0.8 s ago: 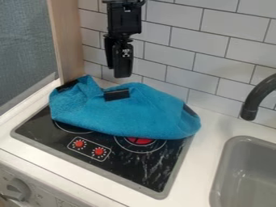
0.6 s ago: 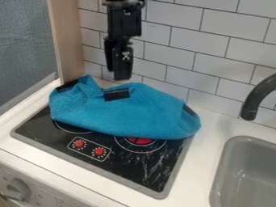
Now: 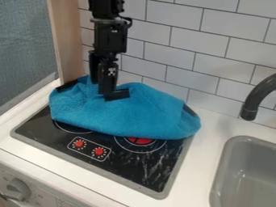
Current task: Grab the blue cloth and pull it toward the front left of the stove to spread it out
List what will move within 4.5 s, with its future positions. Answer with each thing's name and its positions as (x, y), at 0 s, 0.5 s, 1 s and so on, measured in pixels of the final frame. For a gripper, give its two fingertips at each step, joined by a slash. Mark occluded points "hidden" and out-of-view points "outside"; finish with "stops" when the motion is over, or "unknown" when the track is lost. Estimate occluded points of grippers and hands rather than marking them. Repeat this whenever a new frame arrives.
blue cloth: (126, 110) (126, 110) (126, 110) (127, 110) (128, 109) (126, 109) (112, 114) (110, 117) (109, 121) (108, 124)
black robot gripper: (107, 93)/(97, 83) (103, 102)/(94, 92) (104, 106)/(98, 99) (105, 110)/(101, 105) (107, 105)/(104, 101) (100, 102)/(98, 99) (74, 115)/(73, 110) (67, 126)/(68, 121) (61, 138)/(62, 132) (54, 149)/(57, 142)

